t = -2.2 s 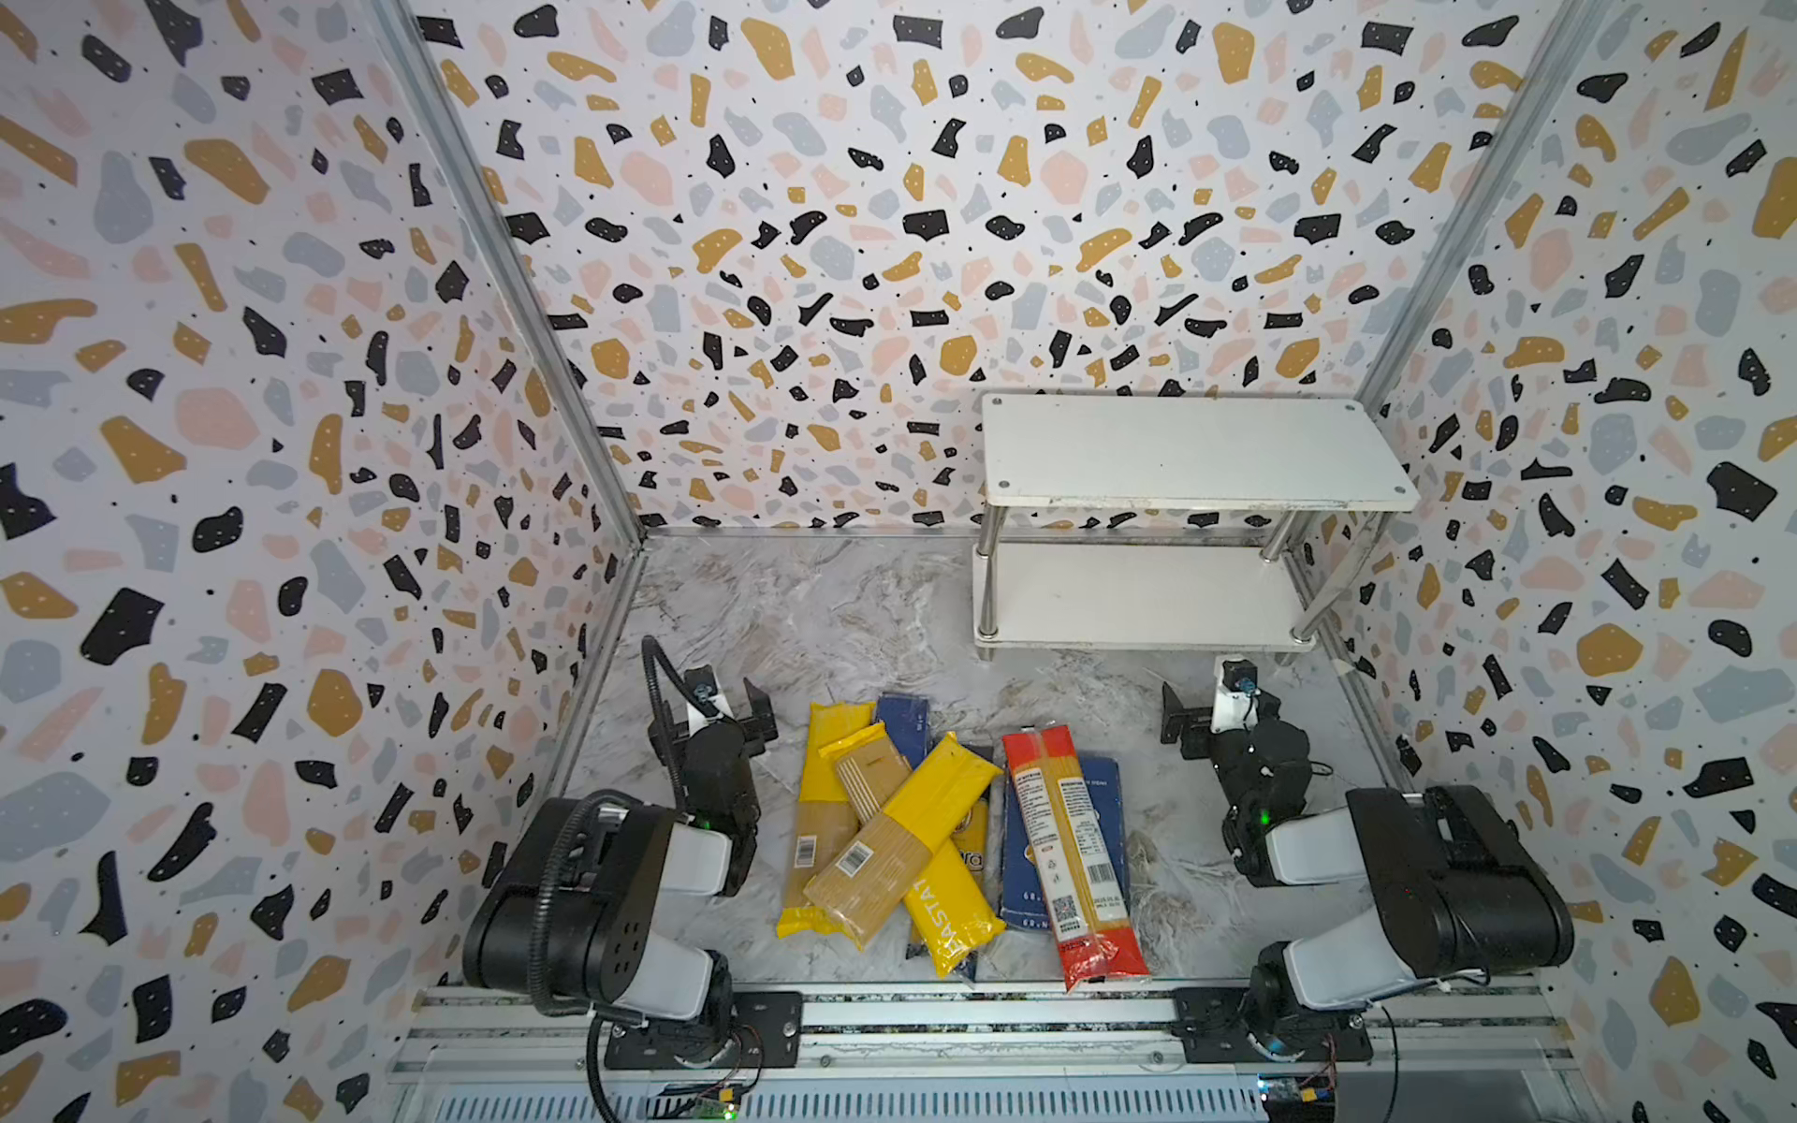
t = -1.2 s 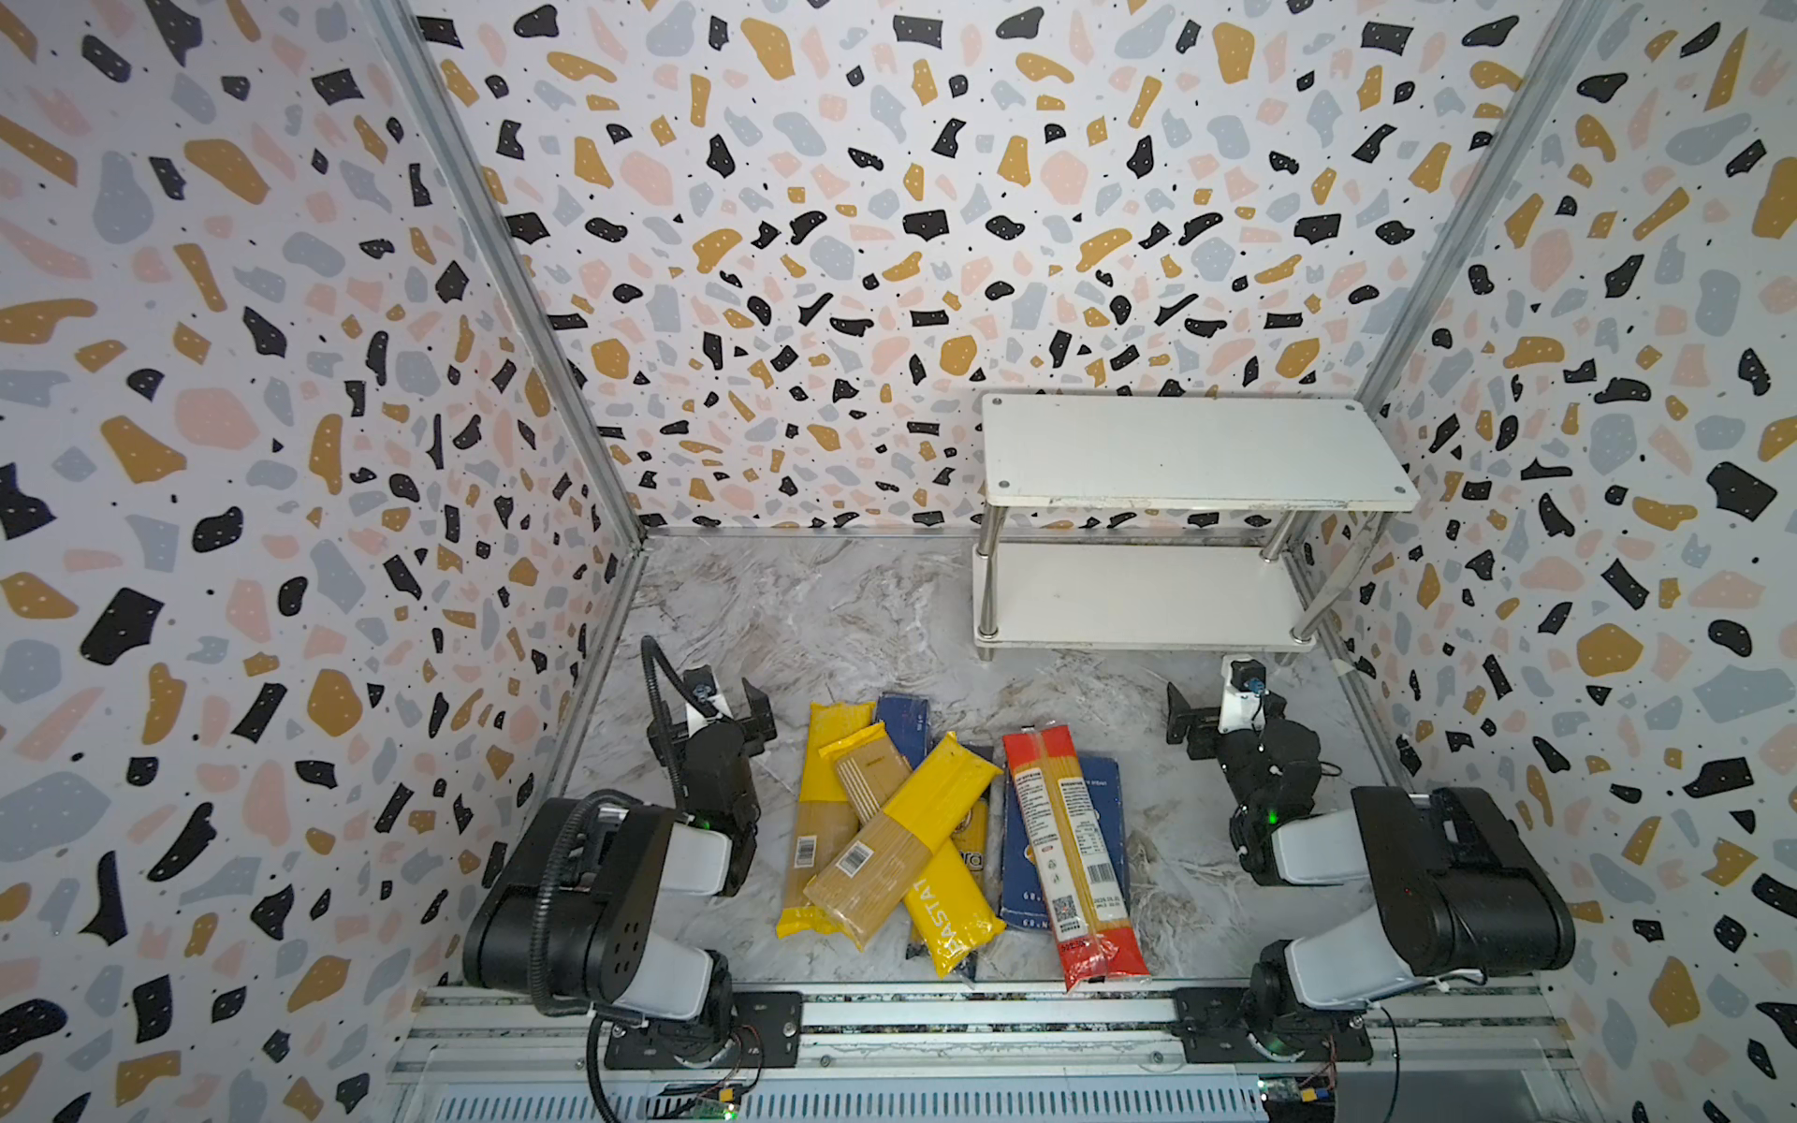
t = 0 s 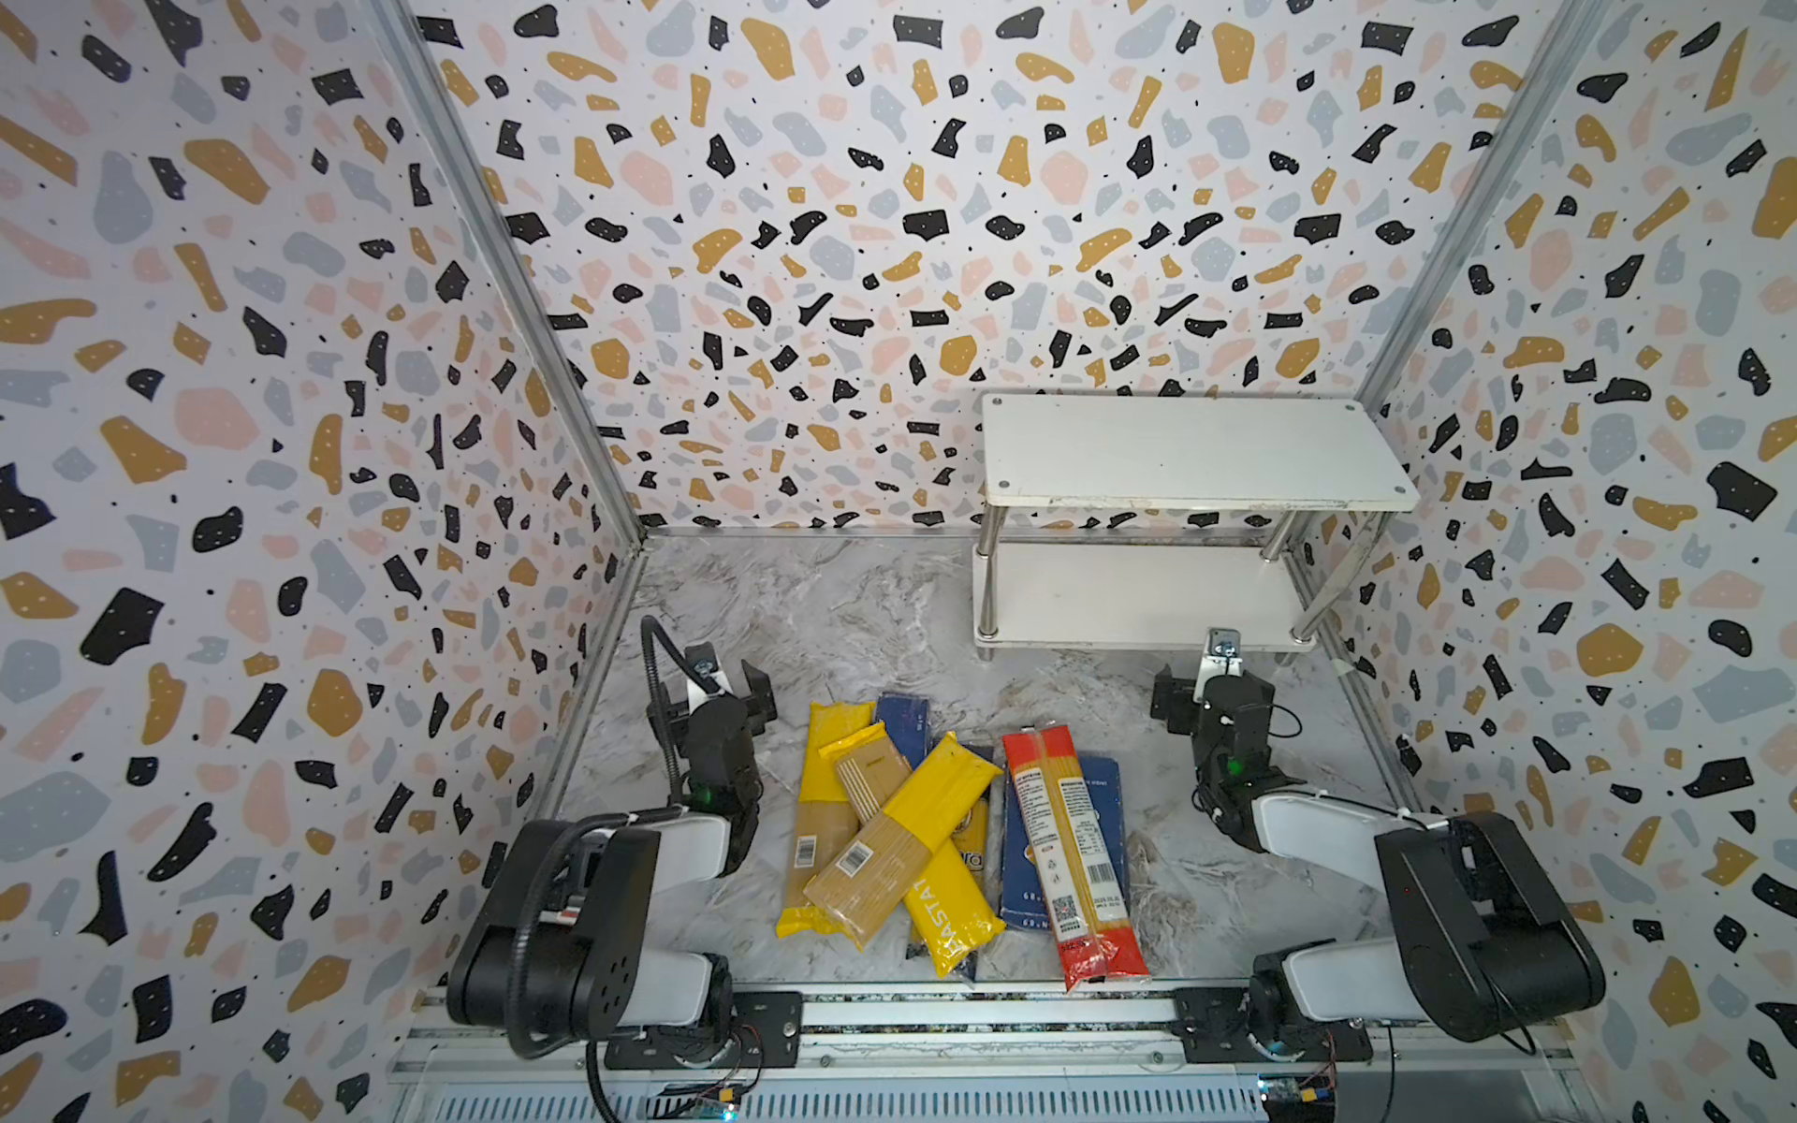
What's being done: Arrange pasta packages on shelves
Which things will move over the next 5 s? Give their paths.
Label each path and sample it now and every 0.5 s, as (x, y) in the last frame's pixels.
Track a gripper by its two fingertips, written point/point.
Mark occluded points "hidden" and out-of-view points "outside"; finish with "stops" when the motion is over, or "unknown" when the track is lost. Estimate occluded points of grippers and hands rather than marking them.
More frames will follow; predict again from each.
red spaghetti bag: (1070, 853) (1070, 853) (1070, 853) (1070, 853) (1070, 853) (1070, 853) (1070, 853) (1070, 849) (1070, 833) (1069, 802) (1073, 741)
robot's left gripper: (668, 685)/(743, 665) (740, 656)/(819, 640) (775, 634)/(854, 619) (802, 692)/(879, 681) (804, 712)/(882, 706) (806, 704)/(884, 699) (803, 707)/(883, 704) (803, 714)/(882, 716) (802, 706)/(883, 707) (805, 706)/(886, 708) (814, 692)/(895, 695)
robot's right gripper: (1173, 668)/(1246, 675) (1152, 647)/(1227, 660) (1061, 744)/(1135, 733) (1033, 838)/(1111, 814) (1054, 899)/(1131, 878) (1039, 896)/(1115, 876) (1047, 901)/(1113, 884) (1064, 897)/(1092, 890) (1063, 877)/(1085, 872) (1069, 844)/(1089, 840) (1069, 785)/(1087, 782)

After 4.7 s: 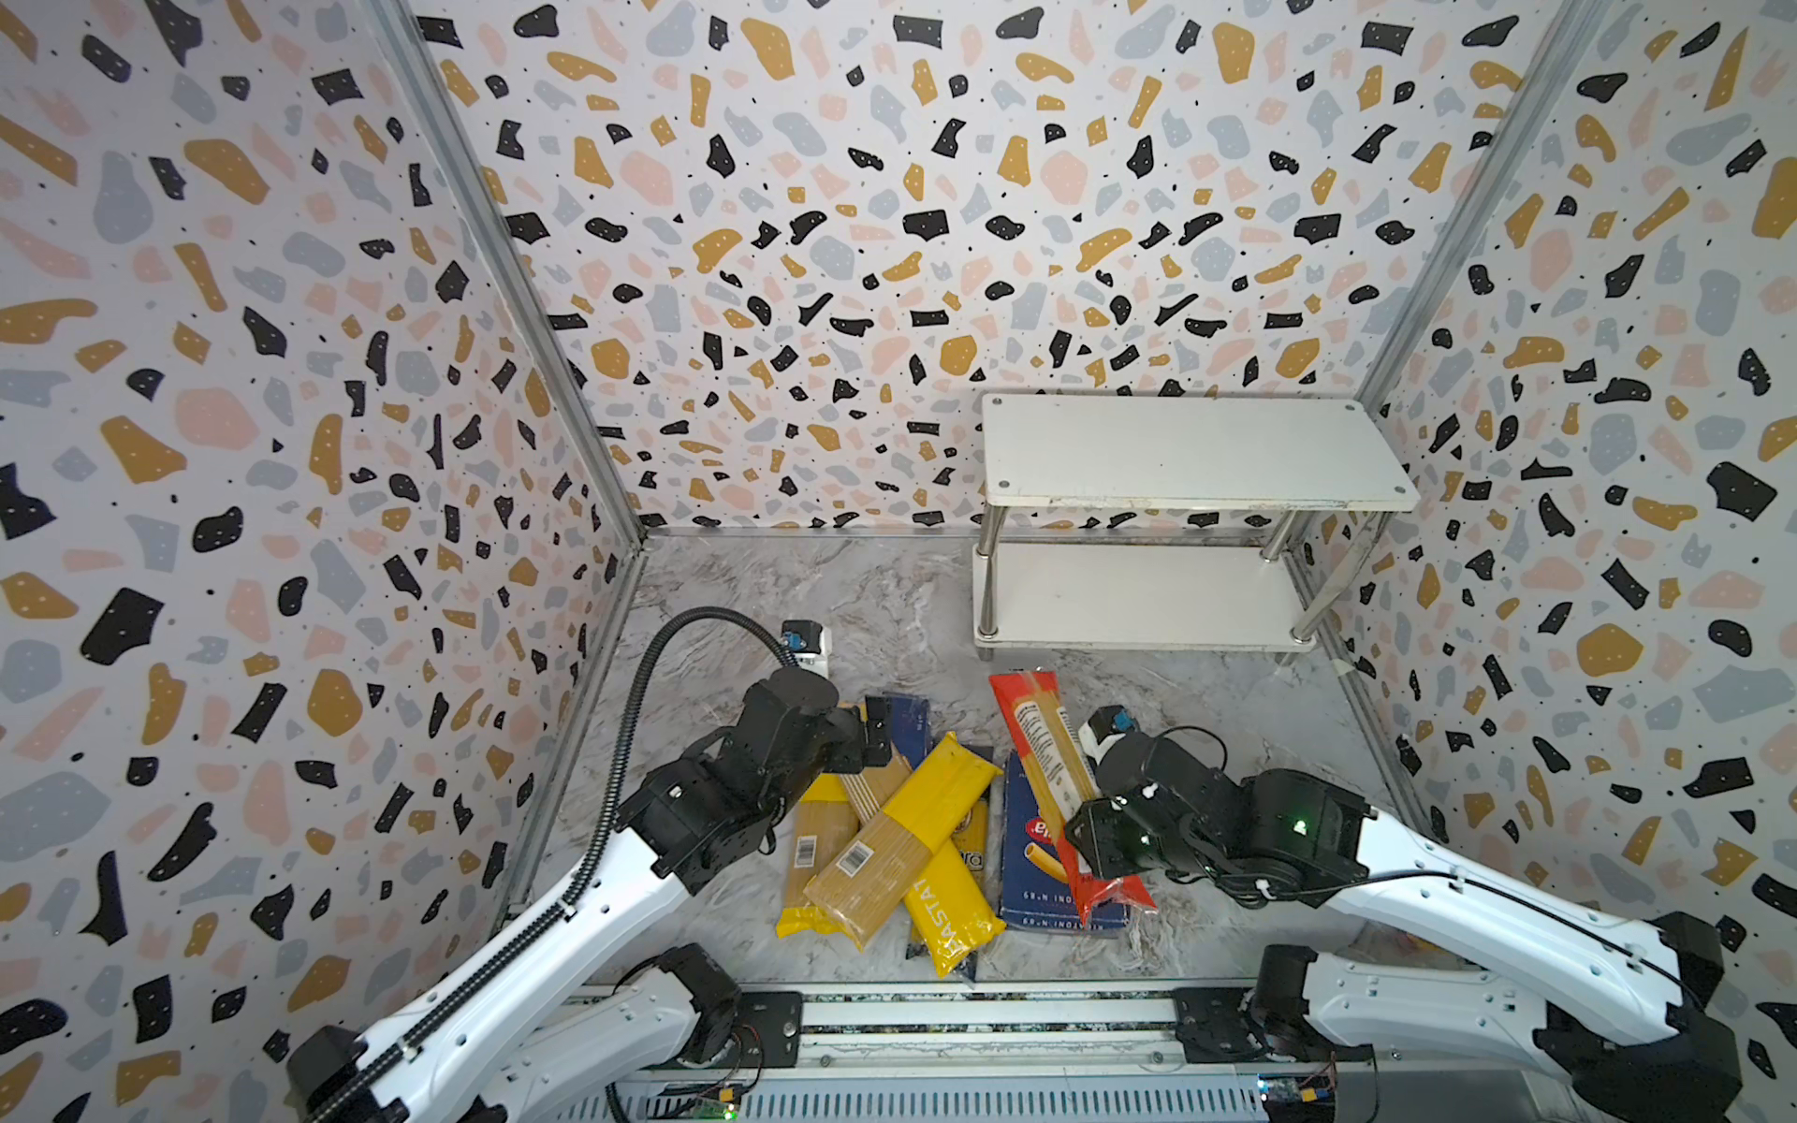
red spaghetti bag: (1067, 792) (1078, 696) (1081, 536) (1144, 407) (1260, 394) (1337, 398) (1324, 425) (1312, 446) stops
robot's left gripper: (809, 700)/(889, 702) (818, 683)/(899, 686) (844, 656)/(925, 661) (859, 634)/(940, 641) (868, 634)/(948, 642) (874, 639)/(952, 648) (872, 644)/(951, 654) (870, 644)/(949, 654) (869, 646)/(948, 656) (862, 651)/(941, 660) (855, 654)/(935, 664)
robot's right gripper: (1068, 828)/(1087, 824) (1075, 740)/(1094, 737) (1072, 583)/(1092, 582) (1124, 442)/(1142, 446) (1253, 416)/(1268, 425) (1312, 428)/(1326, 438) (1307, 434)/(1321, 445) (1307, 437)/(1330, 453) (1285, 422)/(1328, 446) (1239, 428)/(1284, 447) (1207, 456)/(1251, 473)

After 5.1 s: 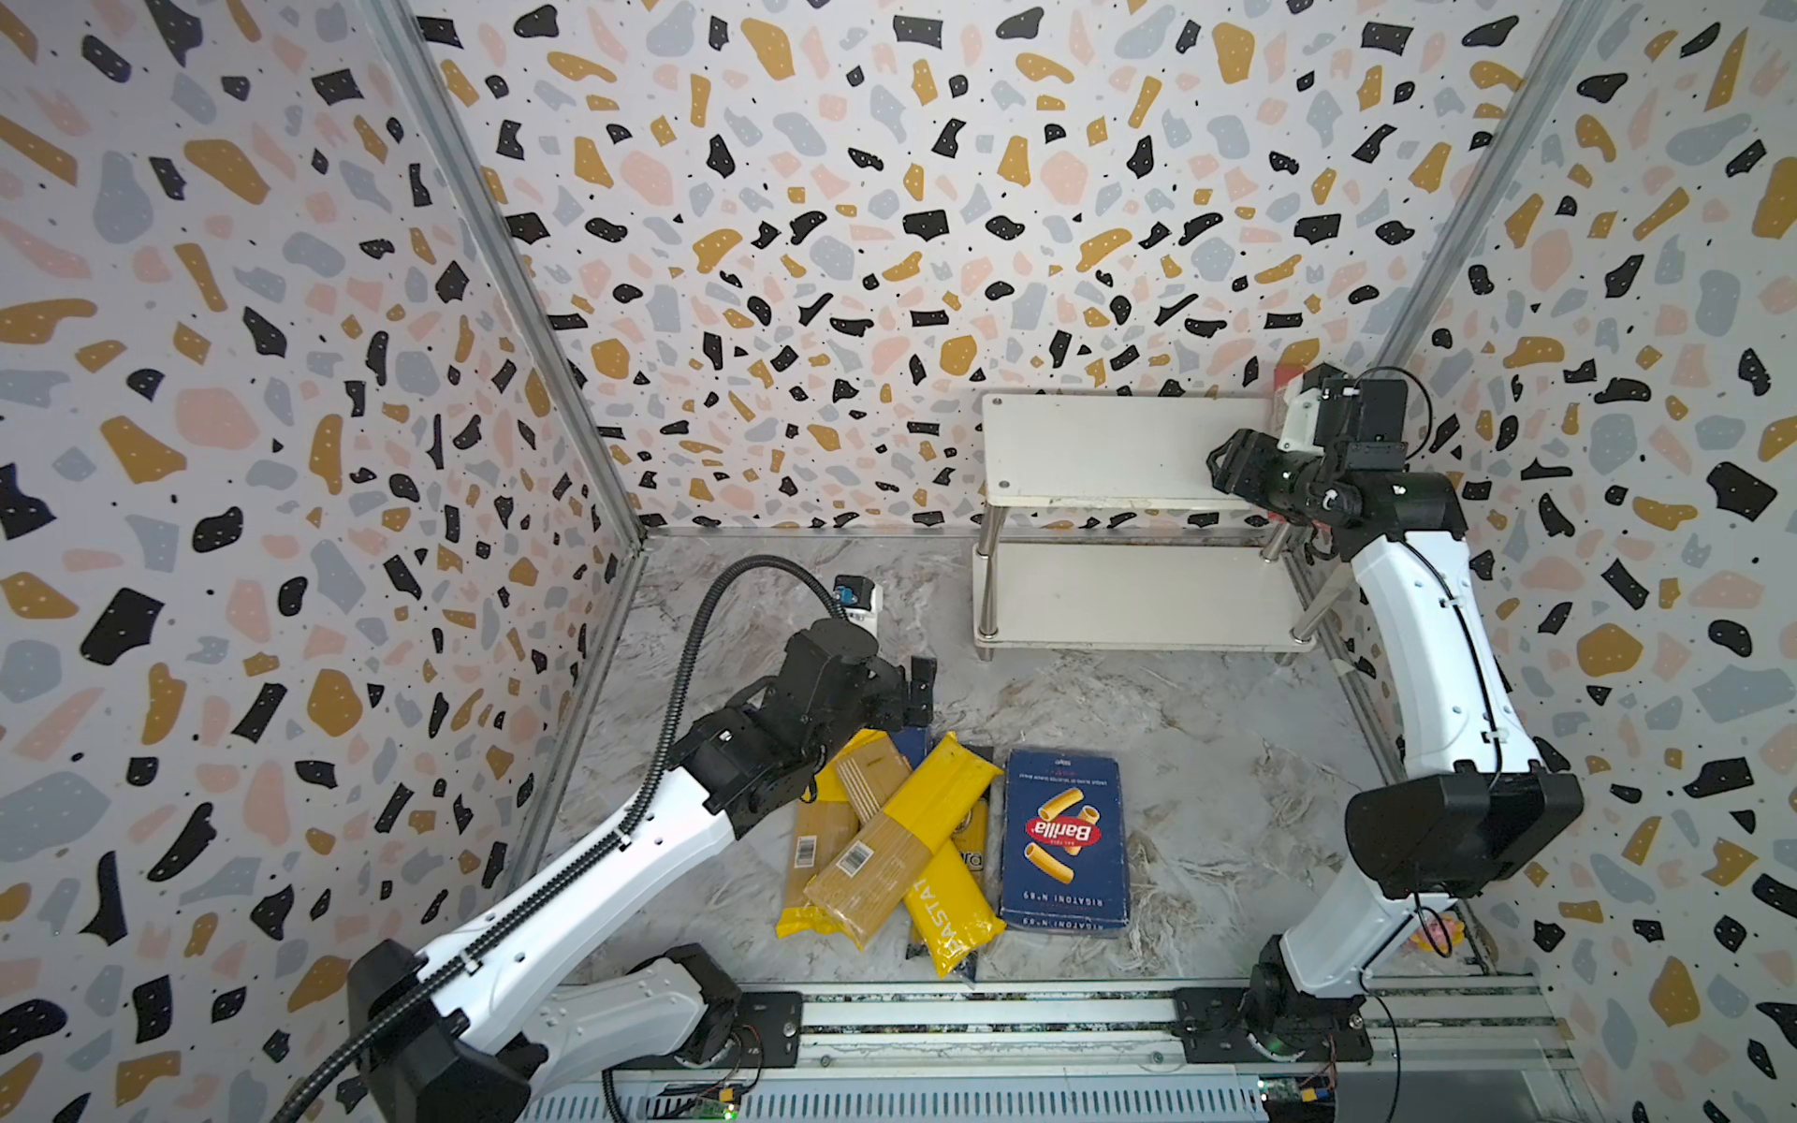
robot's left gripper: (855, 656)/(934, 665) (853, 655)/(932, 664) (842, 657)/(922, 665) (807, 678)/(890, 680) (798, 710)/(879, 709) (823, 753)/(899, 758) (845, 790)/(917, 812) (868, 828)/(933, 870) (867, 835)/(921, 867) (895, 842)/(912, 852) (889, 833)/(906, 843)
robot's right gripper: (1213, 456)/(1257, 474) (1256, 459)/(1302, 480) (1189, 469)/(1238, 481) (1074, 590)/(1121, 582) (1102, 663)/(1145, 645) (1062, 767)/(1107, 749) (1062, 771)/(1117, 752) (1093, 760)/(1149, 744) (1099, 762)/(1154, 744) stops

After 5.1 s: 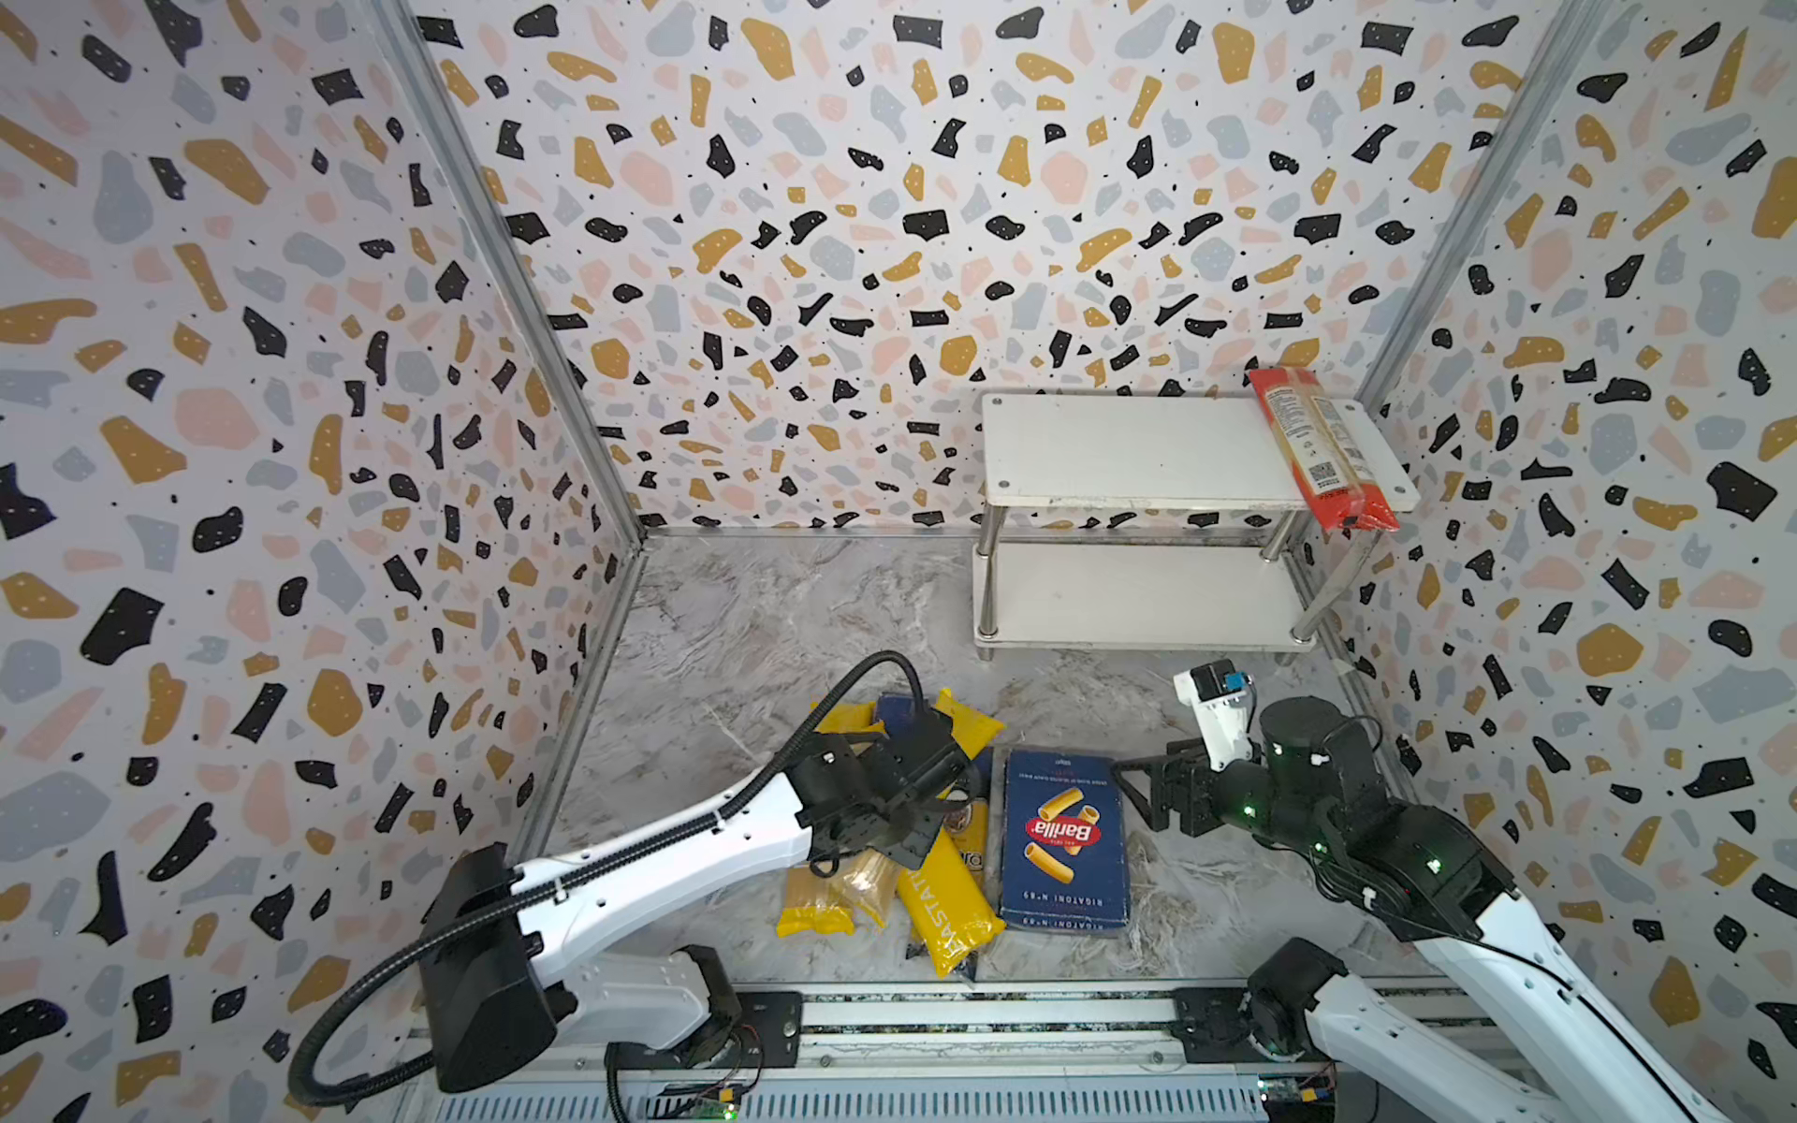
yellow spaghetti bag with barcode: (910, 806) (938, 713) (966, 655) (1028, 568) (1038, 497) (1023, 428) (1014, 404) (1022, 368) (1047, 386) (1056, 411) (1070, 446)
robot's left gripper: (898, 817)/(916, 827) (924, 747)/(944, 755) (940, 691)/(961, 700) (1026, 586)/(1049, 595) (1019, 519)/(1042, 525) (1020, 466)/(1041, 469) (1016, 434)/(1035, 433) (1038, 402)/(1054, 397) (1060, 418)/(1073, 411) (1054, 421)/(1078, 406) (1052, 393)/(1078, 379)
robot's right gripper: (1111, 768)/(1165, 750) (1112, 768)/(1166, 751) (1114, 766)/(1167, 750) (1114, 766)/(1167, 750) (1120, 764)/(1172, 746) (1099, 770)/(1147, 753) (1079, 758)/(1125, 742) stops

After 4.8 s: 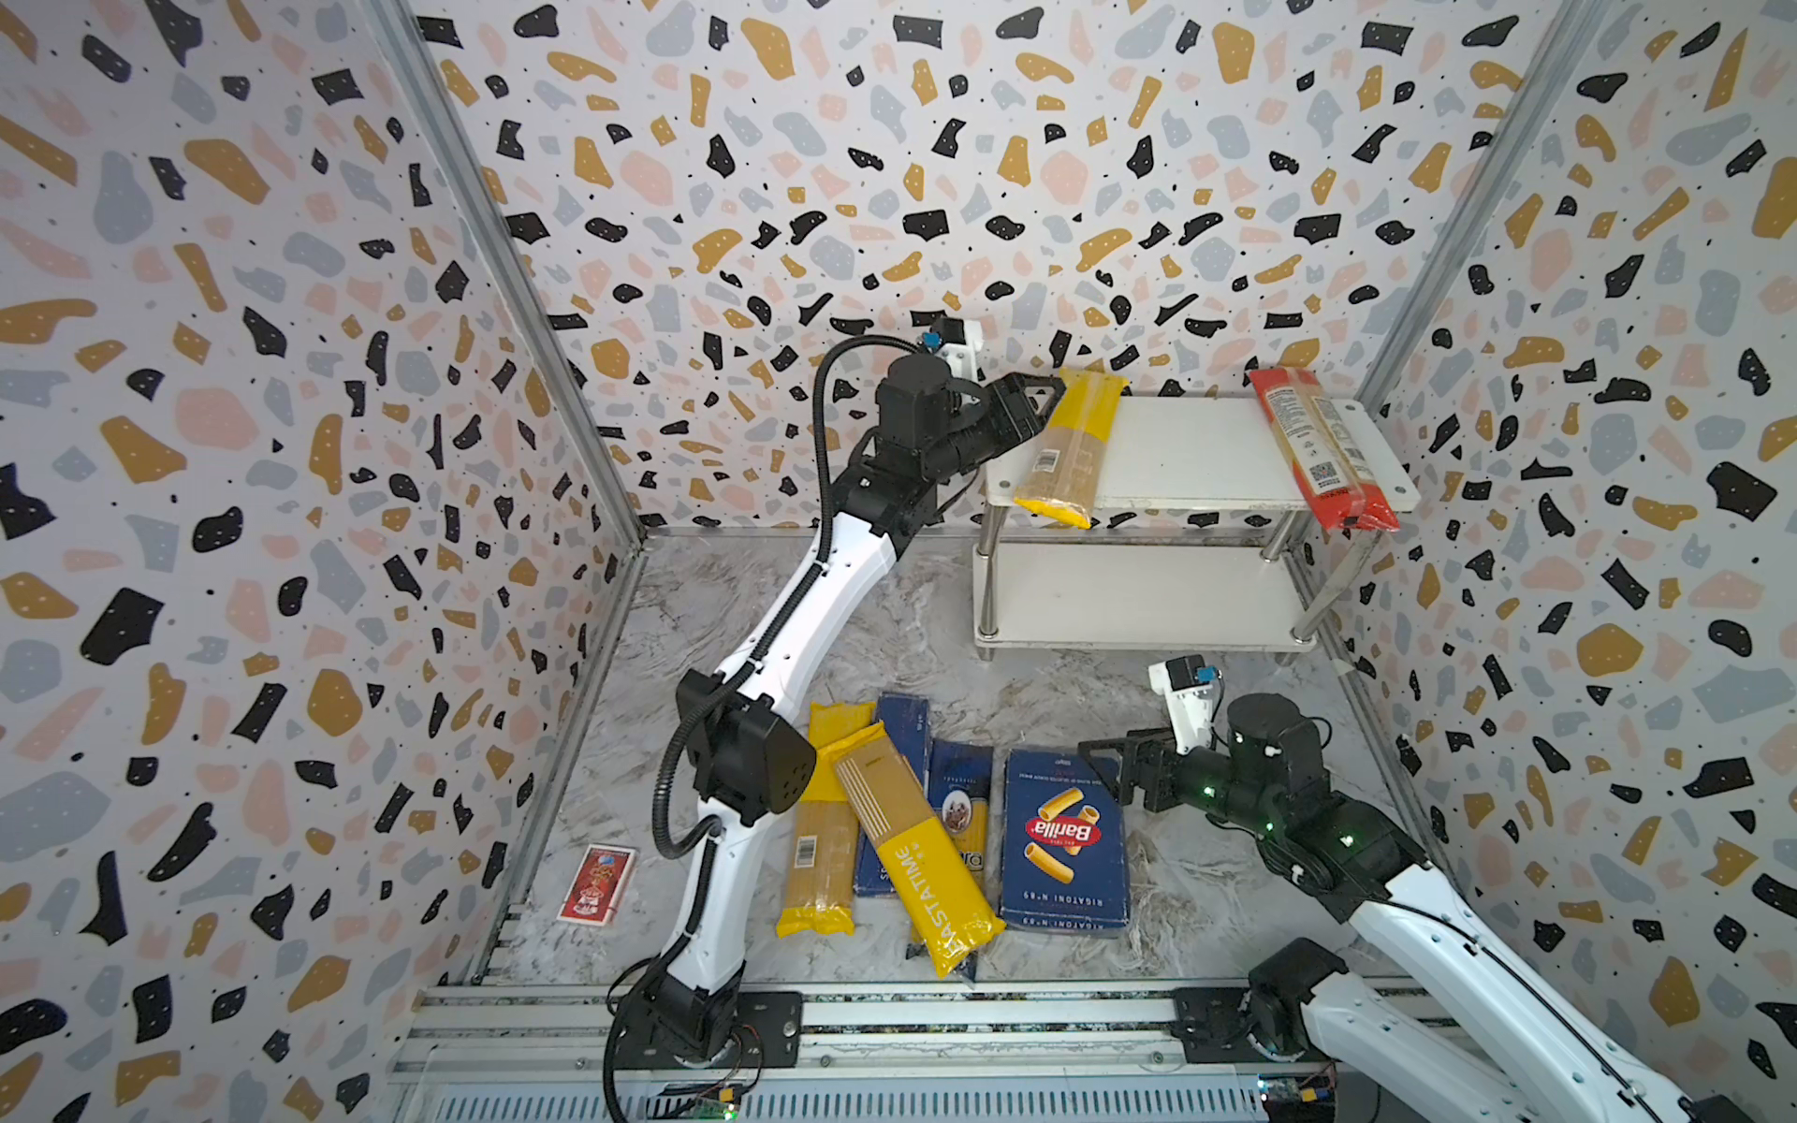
robot's left gripper: (1050, 402)/(1077, 387) (1043, 408)/(1073, 395) (1027, 459)/(1067, 453) (1071, 490)/(1109, 489) (994, 524)/(1061, 526) (806, 637)/(887, 630) (734, 705)/(815, 686) (703, 731)/(785, 709) stops
robot's right gripper: (1081, 748)/(1126, 738) (1082, 752)/(1127, 744) (1087, 752)/(1131, 743) (1091, 756)/(1134, 748) (1092, 762)/(1136, 753) (965, 852)/(1012, 813) (918, 903)/(972, 855) (897, 902)/(953, 855) (907, 903)/(964, 858) (904, 911)/(958, 866) (924, 890)/(945, 873)

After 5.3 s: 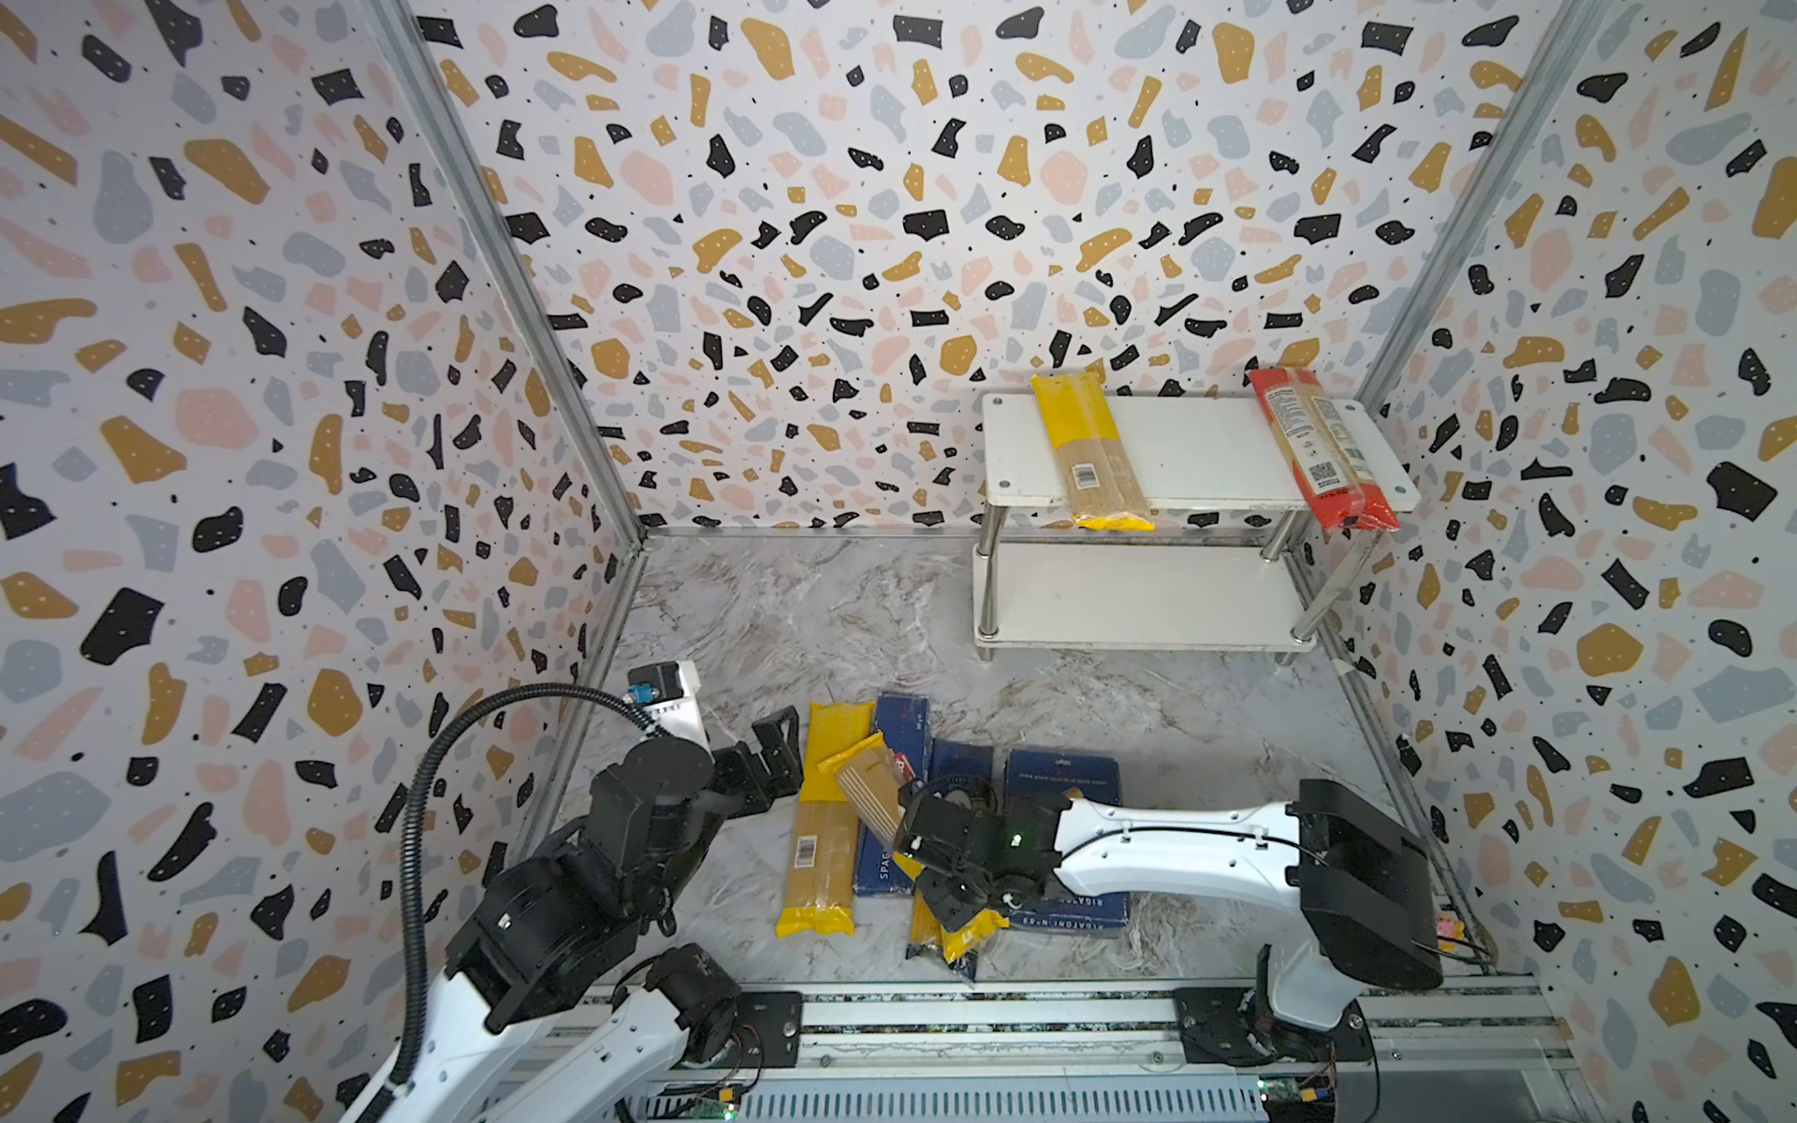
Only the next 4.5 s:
yellow Pastatime spaghetti bag: (915, 845) (941, 803) (1010, 733) (1098, 625) (1150, 486) (1189, 399) (1229, 401) (1221, 408) (1206, 433) (1202, 438)
robot's left gripper: (712, 730)/(796, 711) (724, 721)/(808, 703) (757, 700)/(840, 685) (813, 688)/(893, 680) (840, 680)/(917, 676) (850, 677)/(927, 676) stops
robot's right gripper: (935, 892)/(953, 877) (961, 852)/(978, 840) (1029, 793)/(1046, 780) (1105, 704)/(1127, 693) (1152, 553)/(1176, 550) (1184, 439)/(1205, 442) (1205, 446)/(1225, 451) (1202, 448)/(1221, 452) (1201, 424)/(1241, 432) (1143, 445)/(1200, 450)

